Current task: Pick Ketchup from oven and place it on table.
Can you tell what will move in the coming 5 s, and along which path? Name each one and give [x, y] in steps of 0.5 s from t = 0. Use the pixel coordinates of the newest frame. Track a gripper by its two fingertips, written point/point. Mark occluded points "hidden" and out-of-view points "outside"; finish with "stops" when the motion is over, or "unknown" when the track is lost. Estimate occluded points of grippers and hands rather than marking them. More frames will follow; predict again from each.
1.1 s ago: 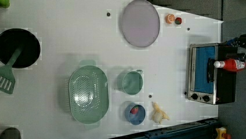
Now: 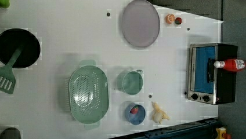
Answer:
red ketchup bottle: [231, 65] [231, 65] [231, 66] [230, 68] [229, 67] [233, 68] [244, 65] [245, 63] [213, 61] [179, 75] [161, 83]
black robot gripper: outside outside [243, 61]/[244, 71] [238, 60]/[237, 77] [234, 60]/[234, 75] [237, 61]/[238, 75] outside outside [207, 47]/[219, 56] [171, 65]/[186, 72] [157, 74]/[169, 82]

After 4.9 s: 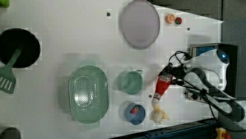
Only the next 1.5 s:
red ketchup bottle: [163, 84] [158, 83] stops
black robot gripper: [158, 75]/[170, 82] [159, 69]/[170, 80] [173, 58]/[183, 70] outside

